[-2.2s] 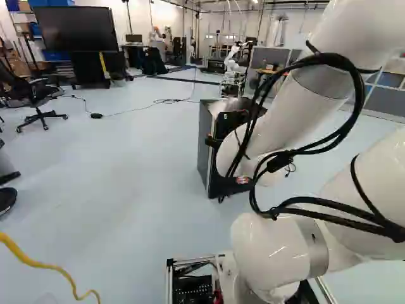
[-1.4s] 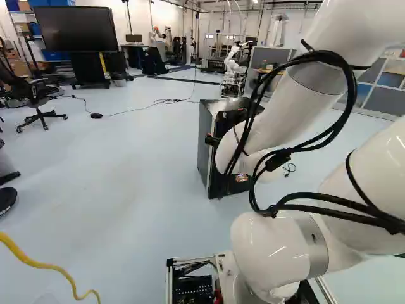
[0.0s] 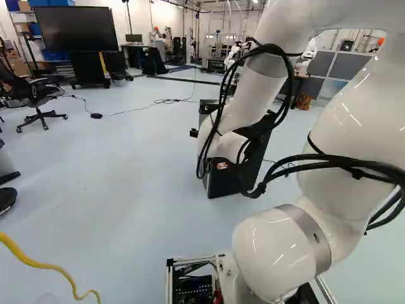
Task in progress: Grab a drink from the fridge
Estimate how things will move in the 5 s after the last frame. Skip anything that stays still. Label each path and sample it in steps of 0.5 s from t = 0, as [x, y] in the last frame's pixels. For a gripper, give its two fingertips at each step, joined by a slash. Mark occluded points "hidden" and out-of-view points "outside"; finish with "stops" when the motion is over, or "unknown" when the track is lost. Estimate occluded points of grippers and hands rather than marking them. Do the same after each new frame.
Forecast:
robot's right gripper: [195, 130]/[220, 130] [190, 132]/[215, 132] [187, 132]/[211, 134] [187, 131]/[211, 133] [190, 129]/[212, 134] [191, 127]/[213, 132] [196, 126]/[217, 132] [200, 125]/[221, 131] stops

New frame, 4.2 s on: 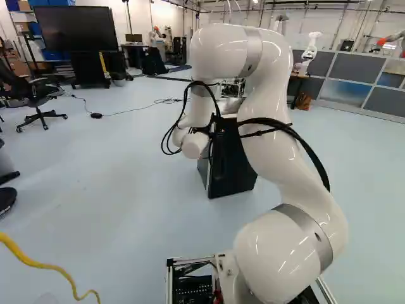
robot's right gripper: [202, 124]/[222, 131] [201, 124]/[221, 131] [203, 123]/[223, 131] [207, 123]/[226, 132] [210, 123]/[228, 133] [212, 123]/[230, 134] [212, 123]/[230, 133] [213, 122]/[230, 133] [214, 122]/[231, 134] [216, 123]/[233, 134] [217, 125]/[235, 136]

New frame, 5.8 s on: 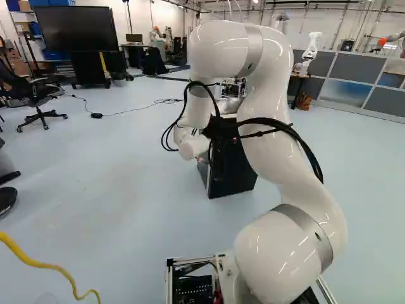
robot's right gripper: [216, 128]/[235, 139] [210, 129]/[230, 139] [205, 127]/[225, 137] [205, 125]/[223, 136] [206, 124]/[224, 135] [207, 124]/[224, 135] [209, 124]/[226, 136] [212, 123]/[227, 136] [212, 123]/[228, 136] [212, 124]/[229, 134] [216, 124]/[232, 134]

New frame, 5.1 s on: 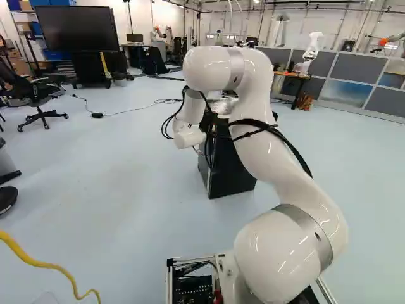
black mini fridge door: [238, 156] [240, 160] [243, 164] [245, 167] [246, 167] [246, 168] [253, 171] [260, 173] [268, 174] [275, 175] [281, 175]
robot's right gripper: [217, 124]/[234, 134] [220, 128]/[238, 138] [218, 134]/[238, 142] [219, 134]/[239, 143] [225, 134]/[246, 144] [237, 137]/[257, 148] [251, 141]/[272, 153] [267, 145]/[287, 160] [280, 148]/[299, 164] [294, 150]/[312, 168] [308, 153]/[325, 172]

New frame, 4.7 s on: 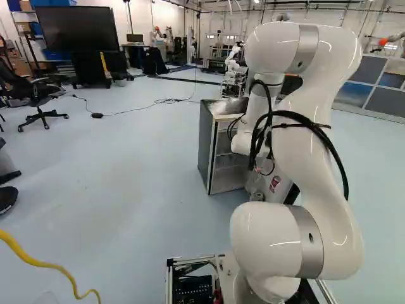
black mini fridge door: [278, 175] [283, 174] [286, 174] stops
robot's right gripper: [300, 151]/[317, 170] [313, 154]/[330, 174] [310, 155]/[327, 175] [297, 155]/[319, 173] [280, 152]/[305, 166] [255, 145]/[281, 153] [236, 142]/[260, 146] [226, 144]/[250, 146] [230, 145]/[253, 147] [234, 145]/[257, 149] [238, 145]/[262, 150]

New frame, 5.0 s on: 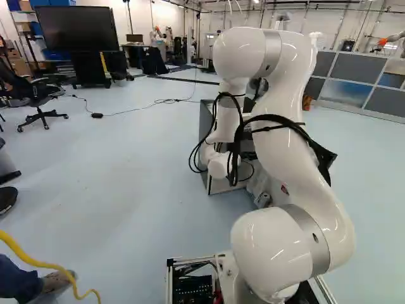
robot's right gripper: [238, 145]/[262, 150] [244, 145]/[268, 150] [251, 144]/[274, 152] [258, 145]/[280, 154] [264, 147]/[285, 157] [268, 147]/[287, 159] [269, 146]/[286, 159] [270, 145]/[284, 160] [270, 145]/[282, 161] stops

